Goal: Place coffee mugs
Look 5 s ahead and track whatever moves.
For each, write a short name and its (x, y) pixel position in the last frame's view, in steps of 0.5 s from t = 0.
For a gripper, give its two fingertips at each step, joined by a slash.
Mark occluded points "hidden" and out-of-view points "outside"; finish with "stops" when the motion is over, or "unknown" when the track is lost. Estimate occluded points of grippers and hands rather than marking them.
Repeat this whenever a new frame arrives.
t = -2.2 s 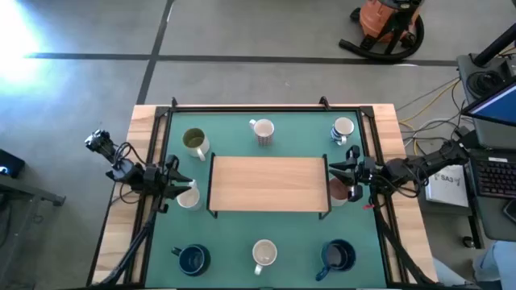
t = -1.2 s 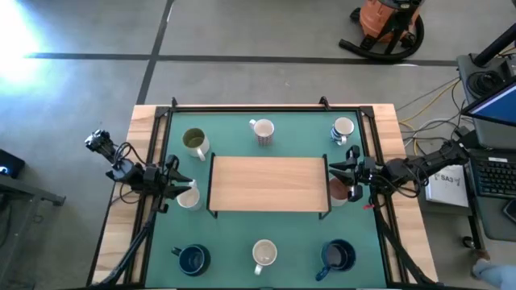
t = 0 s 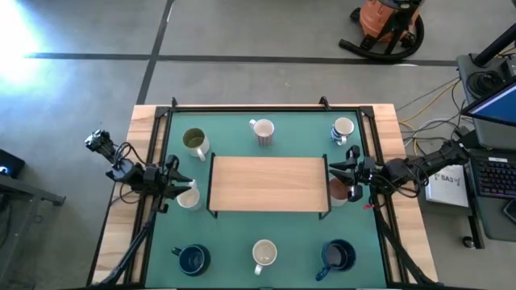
robot's right gripper: (324, 173)/(324, 169) (324, 173)/(324, 169) (324, 173)/(324, 169) (324, 172)/(324, 169) (328, 154)/(329, 151) (336, 134)/(339, 132) (338, 134)/(341, 133) (338, 135)/(340, 134) (335, 135)/(340, 132) (335, 132)/(340, 130) (334, 128)/(334, 128)

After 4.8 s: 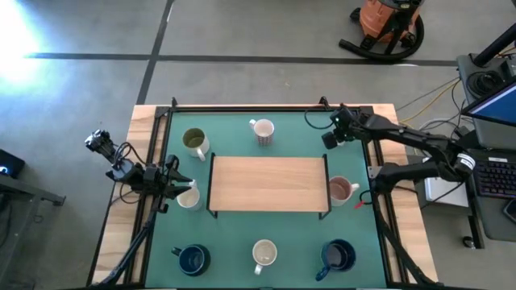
blue and white patterned mug: (343, 130) (342, 113) (325, 130) (308, 147) (307, 157) (308, 164) (309, 161) (310, 161) stops
robot's right gripper: (337, 132)/(338, 131) (330, 120)/(330, 119) (313, 125)/(314, 124) (305, 156)/(305, 155) (307, 169)/(307, 167) (309, 174)/(308, 171) (307, 176)/(309, 170) (297, 172)/(300, 167) (302, 171)/(303, 170) (308, 170)/(308, 169) (312, 170)/(311, 169)

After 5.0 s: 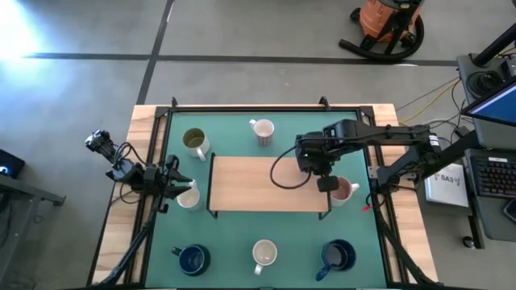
white mug with pink interior: (341, 191) (341, 191) (341, 191) (341, 191) (341, 191) (341, 191) (341, 191) (341, 191) (343, 193) (349, 205) (343, 217)
robot's right gripper: (312, 170)/(311, 169) (312, 170)/(311, 167) (317, 165)/(318, 161) (329, 189)/(330, 186) (344, 208)/(345, 205) (354, 202)/(354, 195) (350, 204)/(349, 197) (345, 202)/(344, 196) (346, 201)/(346, 201) (349, 213)/(349, 213) (356, 230)/(356, 230)

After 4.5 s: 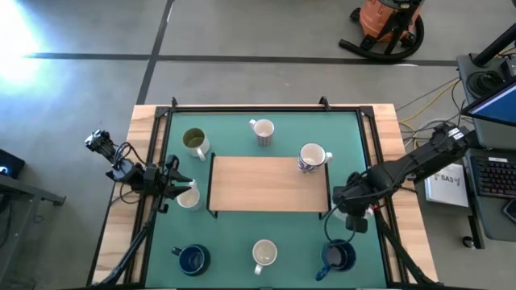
white mug with pink interior: (349, 205) (343, 217) (338, 230) (325, 224) (311, 208) (311, 204) (310, 201) (310, 199) stops
robot's right gripper: (349, 213)/(349, 213) (356, 230)/(356, 230) (347, 247)/(347, 247) (327, 237)/(327, 237) (314, 216)/(314, 216) (310, 214)/(310, 214) (309, 213)/(309, 212) (309, 208)/(309, 208) stops

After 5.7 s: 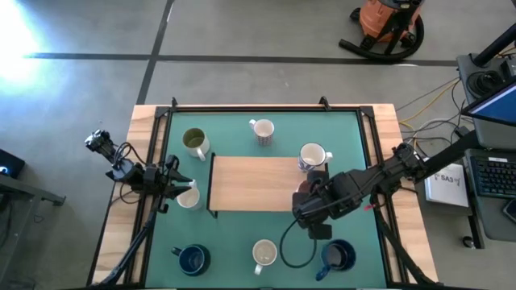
robot's left gripper: (192, 181)/(191, 187) (192, 181)/(191, 187) (192, 181)/(191, 187) (192, 181)/(191, 187) (192, 181)/(191, 187) (192, 181)/(191, 187) (192, 181)/(191, 187) (192, 181)/(190, 187) (184, 154)/(186, 159) (180, 147)/(182, 152) (175, 136)/(178, 139)
robot's right gripper: (309, 207)/(309, 205) (306, 199)/(306, 198) (308, 204)/(308, 203) (305, 202)/(305, 200) (298, 185)/(298, 184) (299, 135)/(302, 127) (299, 109)/(303, 102) (299, 109)/(303, 102) (297, 106)/(301, 100) (297, 103)/(301, 97) (300, 97)/(305, 92)

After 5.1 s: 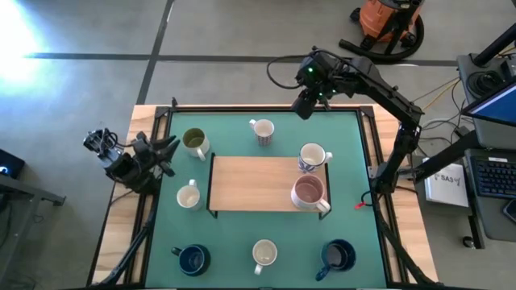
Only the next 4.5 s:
white mug with green interior: (196, 143) (196, 143) (196, 143) (196, 143) (196, 143) (195, 143) (193, 142) (191, 130) (201, 119) (220, 136)
robot's left gripper: (176, 136)/(178, 139) (169, 128)/(172, 131) (176, 136)/(179, 140) (189, 136)/(192, 140) (192, 138)/(195, 140) (191, 145)/(194, 147) (194, 148)/(195, 150) (192, 137)/(192, 138) (200, 120)/(200, 120) (220, 144)/(220, 144)

